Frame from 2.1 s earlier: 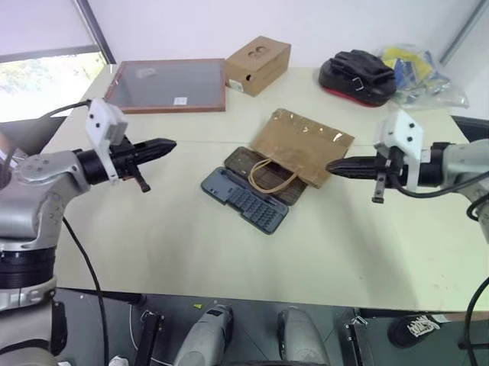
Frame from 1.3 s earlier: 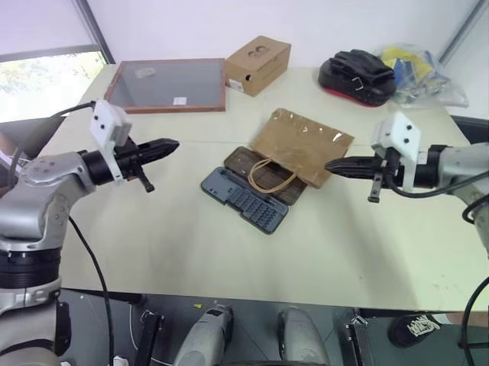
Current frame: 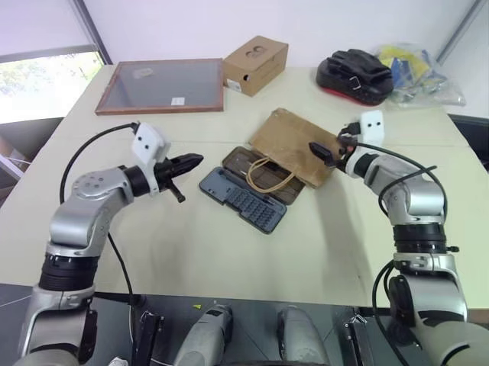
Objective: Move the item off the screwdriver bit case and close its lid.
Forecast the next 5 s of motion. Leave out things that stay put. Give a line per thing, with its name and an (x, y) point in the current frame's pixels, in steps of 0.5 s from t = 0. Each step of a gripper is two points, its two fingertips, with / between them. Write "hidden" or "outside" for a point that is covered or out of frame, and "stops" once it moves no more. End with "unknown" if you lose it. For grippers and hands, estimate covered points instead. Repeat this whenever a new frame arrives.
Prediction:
brown paper bag: (296, 149) (295, 149) (301, 144) (309, 137) (318, 130) (396, 126) (434, 143) (423, 148) stops
screwdriver bit case with hinged lid: (251, 190) (251, 190) (251, 190) (251, 190) (251, 190) (249, 190) (248, 190) (245, 190) stops
right gripper: (309, 143)/(339, 135) (324, 120)/(355, 117) (331, 127)/(353, 123) (338, 128)/(351, 126) (345, 130)/(349, 129) (424, 117)/(427, 115) (465, 123)/(474, 120) (468, 128)/(487, 122) outside (283, 167)/(303, 144) (267, 181)/(289, 159)

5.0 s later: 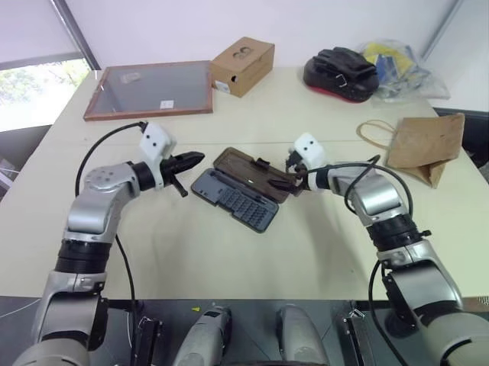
screwdriver bit case with hinged lid: (243, 190) (242, 190) (244, 184) (238, 198) (238, 202) (238, 203) stops
left gripper: (205, 154)/(204, 156) (203, 155)/(202, 157) (200, 156)/(199, 158) (199, 154)/(198, 156) (199, 153)/(198, 156) (199, 155)/(198, 158) (199, 156)/(198, 158) (203, 164)/(202, 166) (214, 201)/(213, 204) (215, 220)/(214, 222) (214, 222)/(213, 224)
right gripper: (267, 181)/(289, 159) (272, 176)/(287, 166) (277, 172)/(279, 170) (261, 165)/(262, 162) (252, 163)/(253, 162) (251, 165)/(252, 163) (255, 163)/(259, 146) (260, 159)/(272, 125) (264, 161)/(281, 134) (257, 169)/(272, 144) (244, 181)/(252, 153)

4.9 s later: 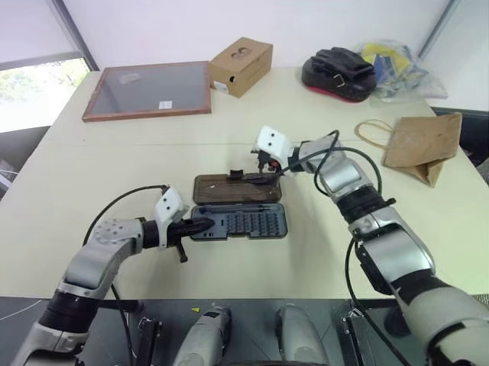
brown paper bag: (419, 146) (416, 146) (415, 146) (412, 145) (407, 144) (407, 143) (406, 142) (409, 144) (413, 145) (423, 149) (422, 149)
screwdriver bit case with hinged lid: (238, 207) (237, 207) (237, 207) (233, 206) (228, 205) (227, 195) (220, 196) (216, 203) (219, 209) (226, 210) (227, 215)
left gripper: (215, 221)/(214, 223) (211, 223)/(210, 225) (210, 223)/(209, 225) (209, 221)/(208, 224) (206, 220)/(206, 222) (174, 136)/(173, 139) (164, 145)/(161, 149) (188, 175)/(182, 181) (193, 173)/(188, 179) (196, 180)/(193, 183) (204, 178)/(202, 181)
right gripper: (243, 180)/(251, 152) (247, 184)/(256, 160) (250, 182)/(256, 165) (251, 179)/(254, 170) (251, 177)/(253, 174) (246, 163)/(247, 161) (238, 162)/(239, 160) (234, 170)/(234, 163) (250, 184)/(254, 163) (300, 189)/(313, 153) (297, 214)/(306, 188)

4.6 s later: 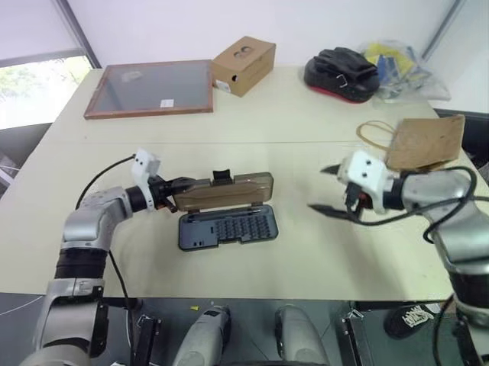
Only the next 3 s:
screwdriver bit case with hinged lid: (226, 211) (228, 216) (229, 222) (229, 226) (227, 226) (225, 227) (222, 230)
left gripper: (196, 180)/(194, 183) (206, 178)/(204, 181) (215, 176)/(214, 179) (226, 176)/(225, 178) (228, 186)/(227, 189) (231, 197)/(229, 199) (231, 206)/(229, 208)
right gripper: (308, 205)/(320, 171) (295, 216)/(303, 193) (281, 226)/(285, 214) (254, 240)/(255, 237) (244, 243)/(245, 240) (234, 245)/(235, 242) (226, 247)/(227, 244)

